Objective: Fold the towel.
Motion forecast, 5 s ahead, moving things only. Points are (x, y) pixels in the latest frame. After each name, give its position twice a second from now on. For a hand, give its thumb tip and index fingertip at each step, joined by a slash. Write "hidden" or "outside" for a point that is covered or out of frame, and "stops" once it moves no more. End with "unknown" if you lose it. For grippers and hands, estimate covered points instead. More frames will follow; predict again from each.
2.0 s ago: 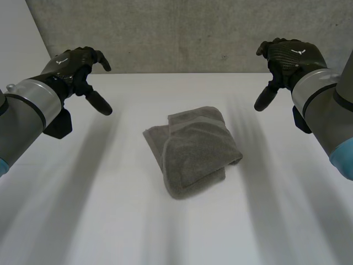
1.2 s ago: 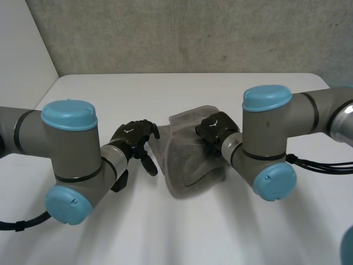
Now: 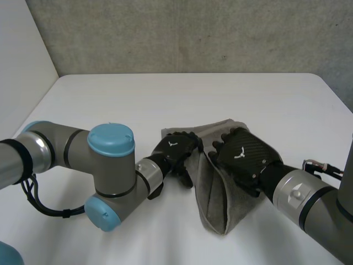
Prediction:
gray towel: (221, 168) (221, 169) (222, 165) (226, 164) (231, 163) (232, 162) (235, 163) (235, 164) (200, 105) (186, 121) (178, 149)
left robot hand: (190, 186)/(201, 151) (184, 200)/(201, 165) (192, 196)/(211, 162) (208, 195)/(227, 162) (212, 168)/(222, 158) (213, 175)/(226, 143) (211, 183)/(231, 160) (214, 180)/(223, 169) (162, 69)/(169, 55) (131, 102)/(137, 89) (109, 156)/(114, 145)
right robot hand: (255, 195)/(211, 158) (247, 216)/(211, 191) (261, 196)/(232, 172) (275, 186)/(252, 162) (281, 168)/(264, 146) (286, 160)/(269, 135) (295, 162)/(282, 140) (293, 163)/(280, 141) (267, 67)/(255, 47) (253, 123)/(228, 96) (241, 190)/(205, 155)

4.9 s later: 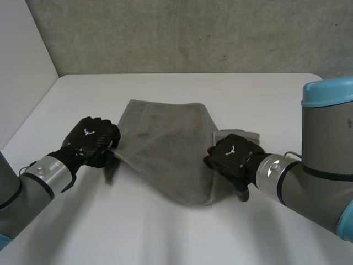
gray towel: (179, 149) (176, 150) (175, 149) (176, 147) (180, 149) (173, 150) (173, 150) (173, 150) (178, 140) (170, 113) (160, 63)
left robot hand: (111, 157)/(115, 145) (103, 152)/(107, 142) (101, 151)/(106, 141) (99, 150)/(103, 140) (94, 146)/(98, 136) (95, 147)/(99, 137) (95, 148)/(99, 138) (95, 149)/(99, 139) (85, 132)/(89, 121) (48, 78)/(53, 66) (13, 28)/(18, 15)
right robot hand: (244, 199)/(206, 163) (229, 153)/(197, 123) (220, 147)/(200, 126) (227, 149)/(210, 133) (248, 120)/(230, 104) (257, 161)/(232, 136) (251, 157)/(229, 135) (245, 152)/(226, 134) (256, 123)/(237, 103) (275, 56)/(257, 35) outside

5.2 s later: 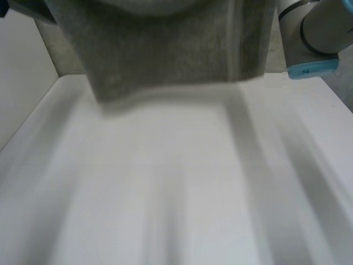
gray towel: (159, 39) (165, 116) (165, 130) (164, 130) (165, 128) (165, 126) (166, 121) (166, 112) (159, 113) (158, 132) (159, 136)
left robot hand: (2, 13)/(8, 0) (81, 120)/(84, 111) (82, 144)/(87, 134) (80, 142)/(84, 133) (78, 143)/(85, 132) (77, 145)/(86, 131) (67, 139)/(74, 126) (43, 107)/(47, 96) (28, 83)/(32, 71) (55, 103)/(62, 93) (65, 104)/(66, 79)
right robot hand: outside (243, 129)/(223, 111) (253, 161)/(233, 132) (253, 165)/(236, 140) (260, 161)/(245, 138) (267, 158)/(254, 136) (281, 145)/(271, 129) (295, 116)/(285, 101) (300, 91)/(290, 78) (263, 105)/(255, 93) (255, 100)/(247, 69)

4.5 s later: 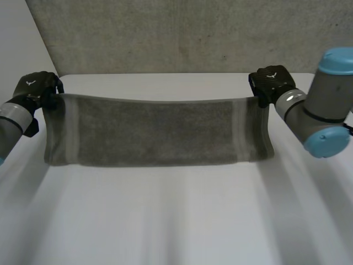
gray towel: (158, 132) (159, 136) (159, 139) (159, 139) (164, 140) (176, 141) (184, 143) (183, 147) (183, 147) (181, 151) (168, 151)
left robot hand: (55, 103)/(62, 93) (65, 104)/(66, 79) (72, 117)/(69, 82) (73, 137)/(70, 99) (74, 138)/(71, 100) (75, 140)/(72, 101) (81, 142)/(79, 104) (94, 147)/(94, 108) (95, 147)/(95, 107) (102, 127)/(101, 85) (132, 136)/(133, 95)
right robot hand: (263, 105)/(255, 93) (255, 100)/(247, 69) (253, 120)/(243, 82) (258, 156)/(245, 127) (243, 149)/(231, 128) (204, 132)/(189, 110) (197, 131)/(180, 107) (237, 151)/(218, 124) (240, 166)/(228, 146) (212, 160)/(192, 131) (173, 178)/(153, 138)

